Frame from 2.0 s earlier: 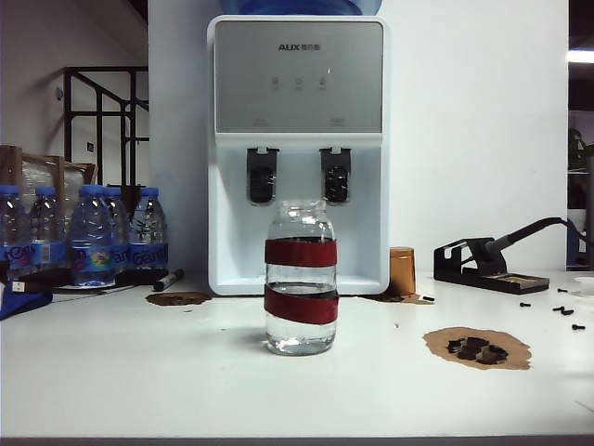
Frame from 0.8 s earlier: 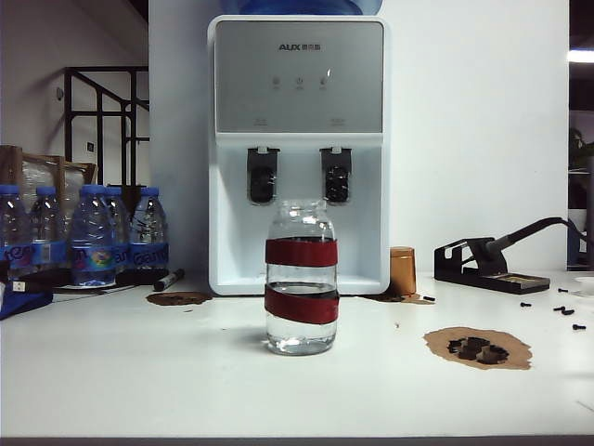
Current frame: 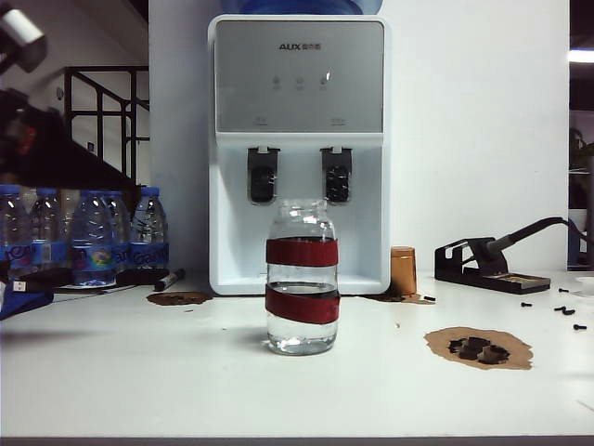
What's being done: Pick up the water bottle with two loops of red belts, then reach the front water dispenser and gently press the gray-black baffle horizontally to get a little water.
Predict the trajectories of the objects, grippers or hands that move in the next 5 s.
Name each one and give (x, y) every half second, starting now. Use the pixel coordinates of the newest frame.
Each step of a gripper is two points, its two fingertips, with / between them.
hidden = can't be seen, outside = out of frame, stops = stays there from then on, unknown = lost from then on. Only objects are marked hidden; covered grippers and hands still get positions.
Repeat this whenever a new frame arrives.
glass bottle with two red bands: (301, 278) (301, 278) (301, 278) (301, 278) (302, 278) (304, 277) (307, 277) (270, 230) (274, 202) (247, 224) (253, 216)
robot's left gripper: (133, 181)/(133, 181) (137, 251)/(139, 266) (172, 270)/(157, 282) (249, 266)/(248, 301) (269, 283)/(283, 311) (291, 283)/(305, 310) (312, 285)/(334, 320) (266, 240)/(302, 247) (264, 214)/(303, 218) (235, 235)/(272, 240) (242, 224)/(278, 229)

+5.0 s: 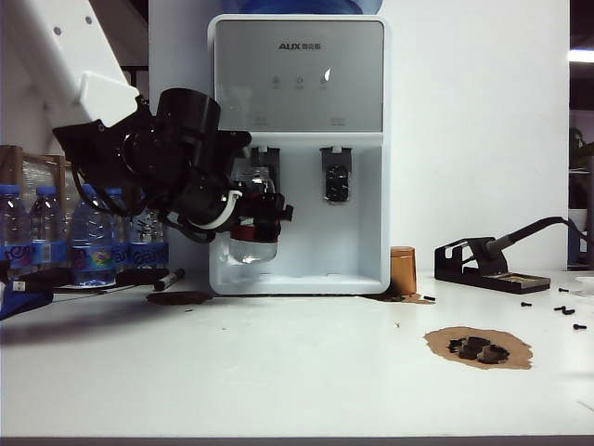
glass bottle with two red bands: (253, 216) (254, 216) (259, 216) (262, 209) (272, 183) (299, 217) (309, 255) (296, 287) (289, 293) stops
robot's left gripper: (242, 224)/(278, 229) (243, 224)/(279, 229) (248, 224)/(284, 229) (248, 224)/(284, 229) (263, 186)/(302, 188) (292, 237)/(338, 240) (306, 274)/(357, 279) (288, 304)/(336, 320) (281, 302)/(330, 319) (280, 282)/(344, 301) (274, 295)/(340, 316)

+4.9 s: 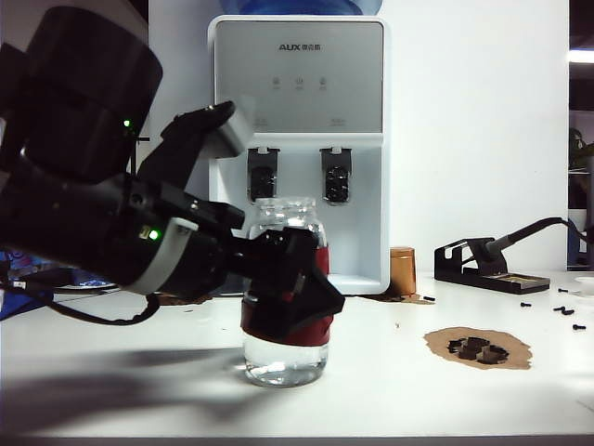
robot's left gripper: (278, 285)/(346, 305) (221, 334)/(276, 361) (65, 182)/(78, 187) outside outside outside outside stops

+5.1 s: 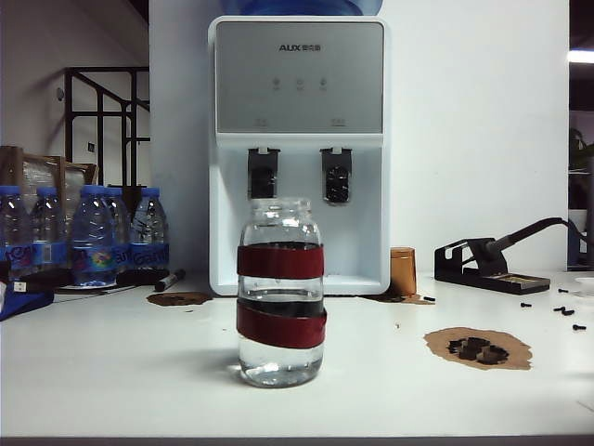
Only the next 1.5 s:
glass bottle with two red bands: (280, 294) (280, 294) (280, 292) (224, 158)

